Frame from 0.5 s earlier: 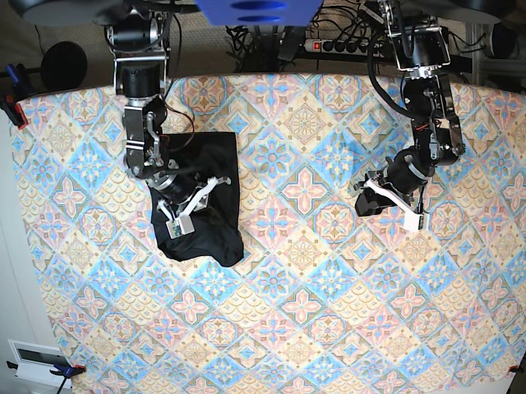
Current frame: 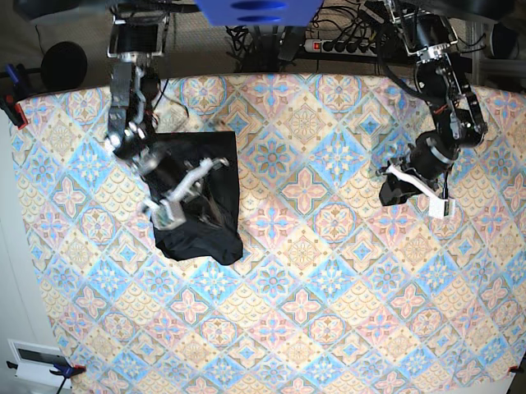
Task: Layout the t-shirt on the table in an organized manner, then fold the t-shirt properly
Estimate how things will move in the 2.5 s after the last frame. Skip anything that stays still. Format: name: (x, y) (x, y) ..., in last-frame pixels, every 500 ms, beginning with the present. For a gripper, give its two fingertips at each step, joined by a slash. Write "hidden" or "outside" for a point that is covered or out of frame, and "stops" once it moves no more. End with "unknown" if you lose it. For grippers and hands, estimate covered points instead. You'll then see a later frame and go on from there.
robot's left gripper: (388, 205)/(381, 206) (423, 154)/(416, 155) (437, 85)/(436, 85) (415, 28)/(414, 28) (373, 28)/(373, 28) (352, 16)/(351, 16)
robot's right gripper: (217, 220)/(217, 220) (169, 121)/(169, 121) (144, 65)/(144, 65) (160, 6)/(160, 6) (178, 10)/(178, 10) (193, 9)/(193, 9)

